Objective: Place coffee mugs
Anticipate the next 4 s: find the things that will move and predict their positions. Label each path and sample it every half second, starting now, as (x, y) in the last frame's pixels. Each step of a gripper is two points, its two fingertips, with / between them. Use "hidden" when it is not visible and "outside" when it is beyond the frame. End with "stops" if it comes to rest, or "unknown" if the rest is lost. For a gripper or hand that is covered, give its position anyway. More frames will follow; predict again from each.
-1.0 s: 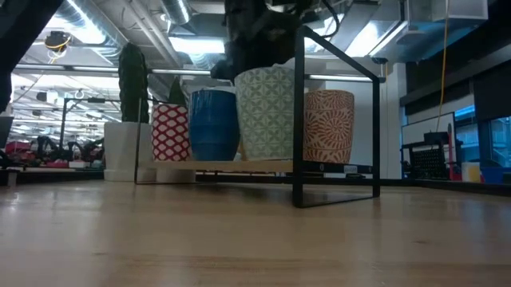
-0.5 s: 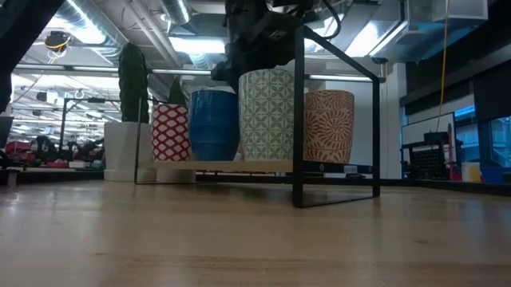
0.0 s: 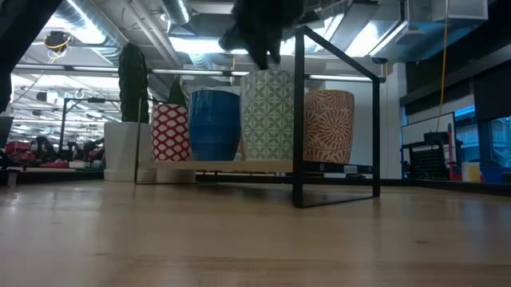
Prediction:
left gripper: (264, 71)/(278, 64) outside outside outside (83, 97)/(121, 46) (82, 101)/(120, 57) (81, 103)/(120, 61) stops
right gripper: outside outside outside outside (394, 85)/(402, 91) (392, 94)/(400, 100) stops

